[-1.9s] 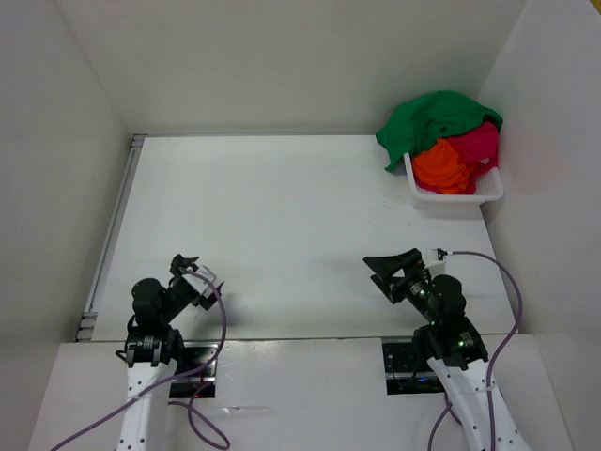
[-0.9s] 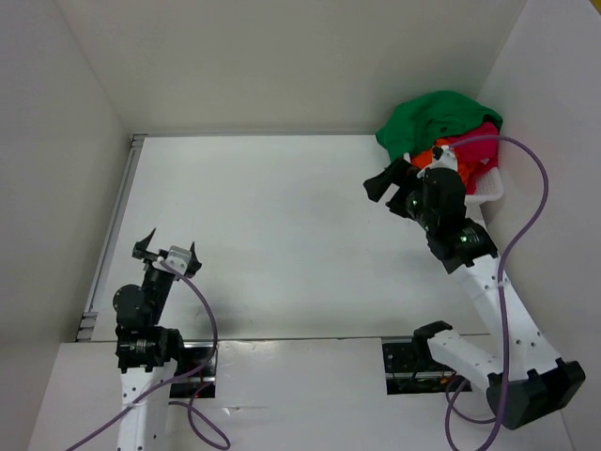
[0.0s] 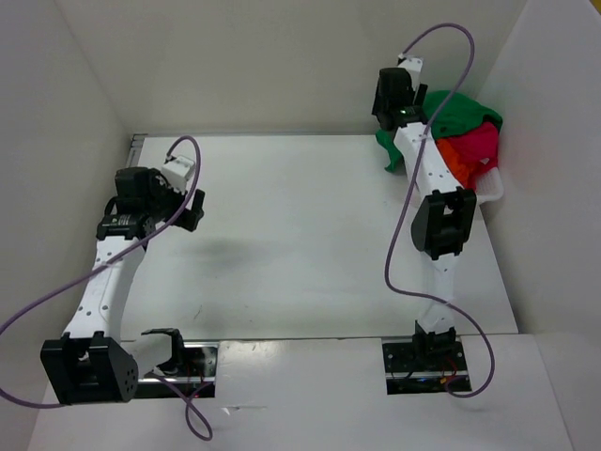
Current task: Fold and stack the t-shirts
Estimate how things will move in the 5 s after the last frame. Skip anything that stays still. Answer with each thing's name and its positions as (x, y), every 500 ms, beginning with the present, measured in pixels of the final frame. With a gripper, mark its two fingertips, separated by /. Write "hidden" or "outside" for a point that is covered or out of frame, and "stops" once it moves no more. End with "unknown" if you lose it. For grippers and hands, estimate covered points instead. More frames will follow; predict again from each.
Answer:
green t-shirt: (438, 123) (438, 123) (437, 124) (437, 122) (443, 104) (467, 80) (359, 118) (310, 188) (304, 204) stops
robot's left gripper: (174, 198)/(202, 212) (181, 205)/(207, 218) (180, 205)/(207, 218) (180, 205)/(207, 218) (179, 203)/(206, 216) (175, 195)/(204, 209) (157, 170)/(190, 181) (158, 182)/(189, 196) (224, 233)/(242, 255) (243, 248)/(257, 269) (252, 255)/(252, 255)
robot's right gripper: (388, 105)/(412, 111) (408, 118)/(427, 126) (403, 131)/(408, 134) (411, 129)/(411, 129) (438, 69)/(438, 69) outside outside (327, 128)/(353, 129) (327, 207)/(349, 210) (336, 214)/(357, 219) (356, 223)/(356, 223)

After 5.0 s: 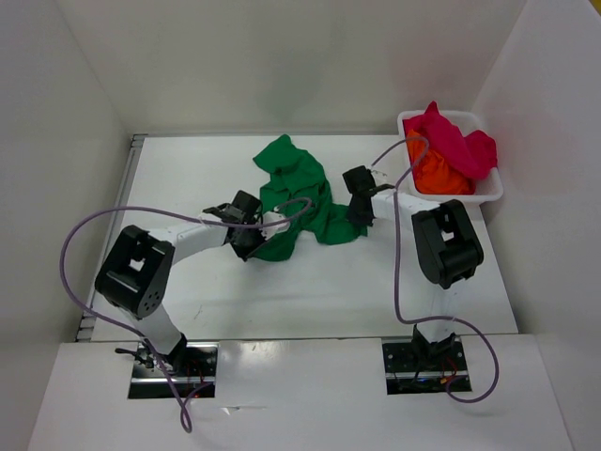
green t-shirt: (302, 202) (290, 220) (288, 234) (288, 235) (288, 235) (289, 236) (291, 238) stops
robot's left gripper: (251, 255)/(251, 255) (200, 271)/(203, 279) (200, 217)/(215, 234) (179, 217)/(199, 224) (180, 221)/(201, 227) (181, 221)/(202, 227) (196, 223)/(215, 231) (227, 215)/(242, 229) (244, 202)/(259, 212) (249, 208)/(264, 214) (257, 213)/(258, 213)
robot's right gripper: (356, 223)/(356, 223) (380, 208)/(394, 216) (329, 182)/(353, 188) (264, 225)/(284, 219) (264, 225)/(279, 219) (273, 223)/(274, 223) (303, 210)/(303, 210) (374, 219)/(390, 223) (316, 217)/(327, 218) (313, 217)/(322, 218) (312, 220)/(320, 220)

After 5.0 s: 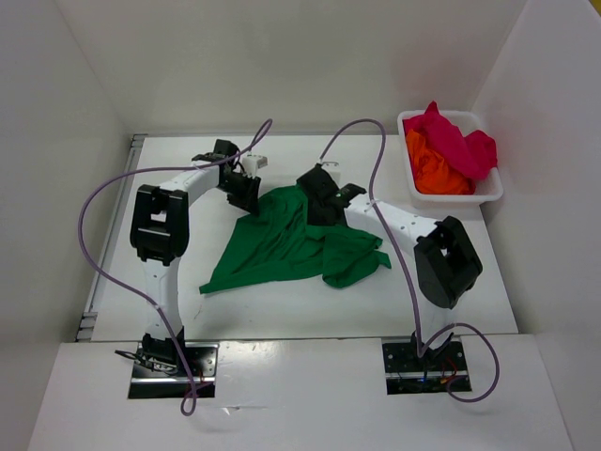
green t-shirt: (293, 241) (293, 241) (293, 241) (293, 241) (293, 239) (284, 214) (275, 189) (268, 170) (265, 174) (260, 182) (265, 152)
robot's left gripper: (255, 212)/(259, 214) (258, 209)/(258, 209) (252, 207)/(257, 209) (248, 209)/(257, 212) (247, 217)/(255, 220) (252, 220)/(254, 220) (252, 214)/(252, 214) (146, 111)/(146, 111) (151, 174)/(151, 174) (136, 153)/(136, 153) (173, 146)/(173, 146)
robot's right gripper: (313, 220)/(320, 220) (308, 238)/(321, 237) (313, 237)/(319, 236) (318, 235)/(318, 235) (320, 228)/(320, 228) (321, 227)/(321, 227) (325, 218)/(325, 218) (400, 100)/(400, 100) (369, 142)/(369, 142) (373, 146)/(373, 146) (352, 128)/(352, 128)

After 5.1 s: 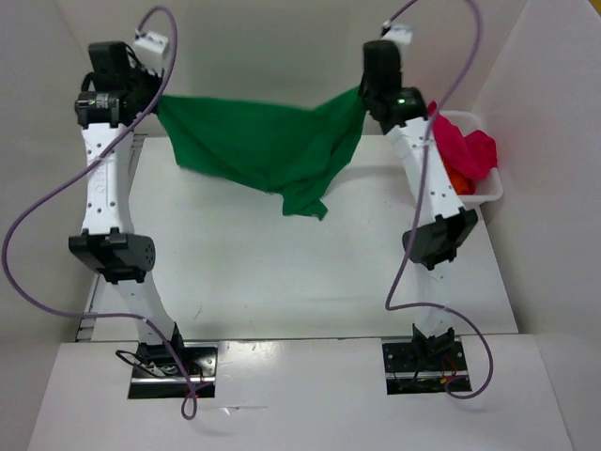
green t-shirt: (266, 148) (280, 157) (265, 214) (262, 214) (262, 211) (262, 210) (262, 210) (262, 211) (259, 221) (258, 231) (259, 240)
robot's left gripper: (155, 96)/(155, 96) (157, 163)/(157, 163) (160, 255)/(160, 255) (153, 255)/(153, 255) (161, 245)/(161, 245) (162, 248)/(162, 248) (139, 241)/(158, 248) (153, 257)/(171, 262) (168, 261)/(168, 261) (151, 272)/(155, 274) (162, 188)/(181, 203)
robot's right gripper: (374, 84)/(374, 84) (390, 129)/(390, 129) (364, 245)/(364, 245) (348, 225)/(348, 225) (344, 188)/(344, 188) (339, 193)/(340, 193) (349, 198)/(372, 199) (357, 230)/(375, 236) (369, 243)/(369, 243) (360, 280)/(360, 280) (365, 290)/(365, 290)

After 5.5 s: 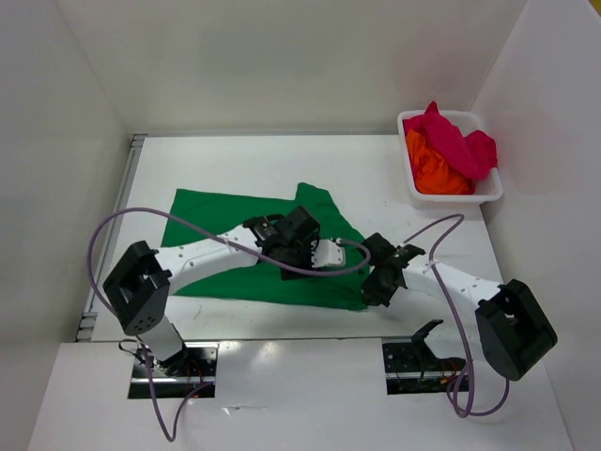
robot's left gripper: (299, 255)/(299, 276) (316, 270)/(316, 287) (314, 274)/(314, 281) (306, 272)/(306, 272) (294, 244)/(295, 244) (253, 212)/(269, 233) (148, 264)/(173, 277) (129, 283)/(149, 289) (143, 293)/(143, 293) (122, 302)/(143, 311) (101, 224)/(131, 230)
robot's right gripper: (366, 302)/(366, 302) (366, 300)/(366, 300) (366, 298)/(366, 298) (366, 298)/(366, 298) (366, 298)/(366, 298) (363, 296)/(370, 302) (362, 298)/(371, 305) (366, 300)/(366, 300) (364, 302)/(364, 302) (360, 300)/(368, 308) (311, 227)/(327, 230)

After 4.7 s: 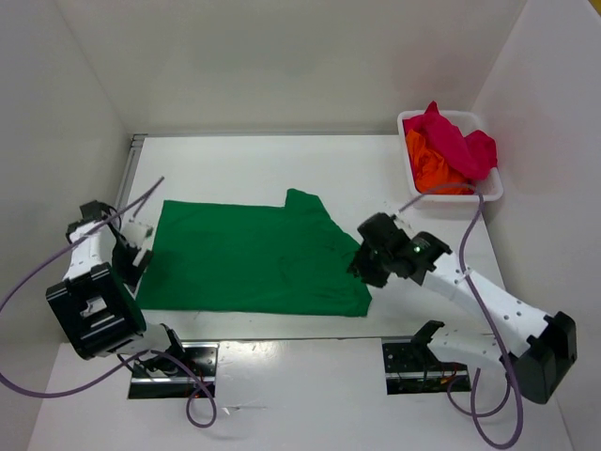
green t-shirt: (254, 257) (254, 257) (254, 257) (254, 258) (254, 258) (255, 261) (251, 269) stops
robot's left gripper: (106, 281)/(134, 291) (127, 210)/(154, 213) (149, 199)/(174, 200) (163, 196)/(178, 197) (175, 202)/(175, 202) (161, 220)/(161, 220) (162, 207)/(178, 213) (192, 202)/(209, 209) (203, 206)/(203, 206) (199, 210)/(199, 210) (193, 198)/(193, 198)
robot's right gripper: (349, 271)/(362, 279) (308, 208)/(327, 210) (301, 189)/(320, 189) (303, 195)/(317, 195) (312, 205)/(312, 205) (315, 225)/(315, 225) (305, 270)/(314, 270) (294, 268)/(304, 266) (306, 248)/(318, 247) (297, 253)/(308, 251) (309, 241)/(309, 241)

